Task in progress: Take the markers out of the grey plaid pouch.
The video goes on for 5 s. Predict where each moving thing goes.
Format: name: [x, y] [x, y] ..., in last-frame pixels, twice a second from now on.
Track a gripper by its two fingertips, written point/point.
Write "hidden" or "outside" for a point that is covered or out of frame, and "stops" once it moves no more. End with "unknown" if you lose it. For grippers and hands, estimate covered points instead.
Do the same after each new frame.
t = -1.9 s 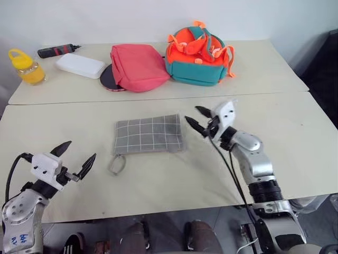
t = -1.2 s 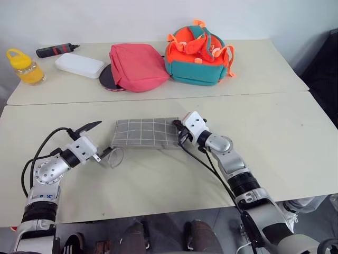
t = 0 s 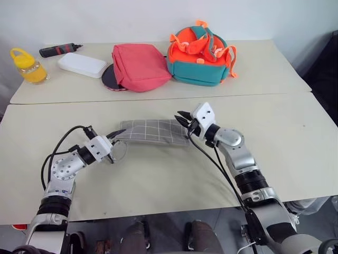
grey plaid pouch: [153, 132] [158, 129] [159, 129] [163, 126] [163, 127] [164, 128] [169, 125] [177, 121] [179, 121] [171, 125] [159, 128]
left gripper: [126, 129]/[119, 140] [134, 131]/[130, 137] [135, 131]/[133, 137] [134, 128]/[140, 137] [134, 130]/[139, 137] [134, 131]/[138, 136] [142, 128]/[144, 133] [155, 127]/[154, 132] [159, 127]/[158, 132] [150, 130]/[148, 136] [136, 134]/[134, 140]
right gripper: [177, 111]/[174, 115] [171, 128]/[171, 144] [174, 127]/[176, 136] [177, 124]/[178, 129] [179, 121]/[178, 129] [180, 118]/[178, 128] [178, 117]/[175, 131] [166, 131]/[165, 144] [158, 144]/[156, 150] [180, 137]/[178, 140] [210, 131]/[209, 134]

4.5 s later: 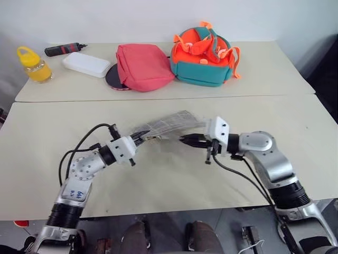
grey plaid pouch: [171, 125] [159, 128] [161, 126] [164, 126] [165, 125] [167, 129] [170, 129] [170, 128] [179, 126] [184, 131] [182, 129]
left gripper: [150, 130]/[148, 136] [136, 134]/[134, 140] [139, 134]/[137, 140] [142, 134]/[140, 140] [145, 134]/[143, 140] [151, 135]/[148, 141] [151, 133]/[150, 139] [149, 131]/[151, 138] [157, 133]/[159, 136] [167, 139]/[168, 141] [164, 136]/[165, 138]
right gripper: [180, 137]/[178, 140] [210, 131]/[209, 134] [196, 129]/[195, 135] [181, 130]/[180, 134] [170, 130]/[168, 133] [163, 134]/[163, 137] [171, 127]/[168, 137] [173, 123]/[170, 136] [171, 125]/[170, 131] [172, 132]/[174, 138] [173, 128]/[175, 135]

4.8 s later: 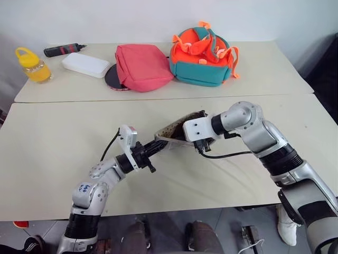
grey plaid pouch: [184, 131] [178, 125] [167, 121] [156, 116] [157, 116] [166, 118] [177, 130] [180, 136] [182, 136] [184, 134] [186, 131]
green highlighter marker: hidden [183, 125] [205, 118] [227, 111] [221, 121] [221, 121] [221, 121] [221, 121] hidden hidden hidden
left gripper: [167, 140]/[168, 142] [159, 130]/[160, 132] [148, 128]/[148, 131] [136, 126]/[137, 129] [138, 126]/[138, 129] [147, 127]/[148, 130] [162, 134]/[163, 136] [164, 138]/[165, 140] [165, 141]/[165, 143] [165, 140]/[166, 142] [166, 137]/[167, 140]
right gripper: [173, 132]/[176, 140] [174, 123]/[175, 126] [201, 116]/[200, 120] [228, 108]/[225, 114] [220, 103]/[212, 116] [171, 105]/[171, 108] [170, 128]/[172, 132] [167, 138]/[170, 143] [168, 138]/[171, 146] [169, 135]/[173, 145] [171, 132]/[174, 142]

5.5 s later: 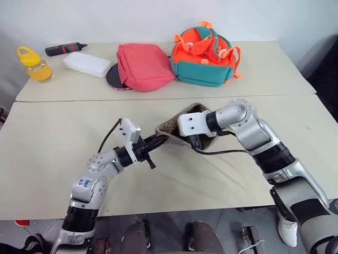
grey plaid pouch: [187, 128] [185, 132] [185, 133] [187, 132] [186, 126] [185, 124] [182, 120] [181, 120] [182, 130] [184, 135] [185, 136]
left gripper: [167, 135]/[168, 138] [166, 133]/[167, 136] [165, 132]/[166, 134] [166, 133]/[166, 135] [166, 128]/[166, 130] [163, 128]/[164, 131] [159, 127]/[160, 130] [162, 127]/[162, 130] [166, 135]/[167, 138] [167, 138]/[168, 141] [167, 139]/[167, 141]
right gripper: [172, 129]/[175, 140] [170, 131]/[175, 145] [170, 127]/[175, 145] [170, 126]/[179, 146] [163, 113]/[175, 137] [170, 105]/[175, 130] [181, 101]/[181, 121] [179, 112]/[180, 121] [175, 129]/[177, 133] [173, 136]/[175, 142] [170, 138]/[173, 144]

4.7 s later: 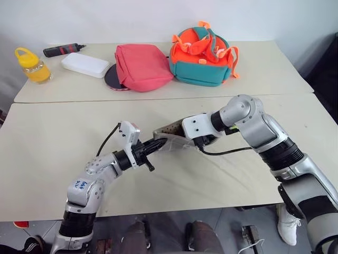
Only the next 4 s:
grey plaid pouch: [185, 134] [185, 136] [184, 137] [178, 130] [140, 115] [93, 107] [97, 113] [98, 114] [104, 120]
red and black marker: hidden hidden hidden hidden [191, 106] [202, 114] [201, 132] [204, 136] [204, 137]
left gripper: [167, 138]/[167, 140] [166, 140]/[167, 142] [165, 141]/[166, 143] [159, 133]/[160, 135] [118, 118]/[118, 121] [71, 113]/[72, 117] [83, 128]/[86, 132] [83, 129]/[87, 133] [84, 137]/[101, 149]
right gripper: [171, 137]/[174, 143] [169, 139]/[172, 145] [169, 140]/[171, 145] [178, 123]/[179, 129] [193, 104]/[192, 112] [202, 112]/[200, 120] [203, 129]/[202, 135] [207, 132]/[205, 138] [207, 124]/[201, 143]

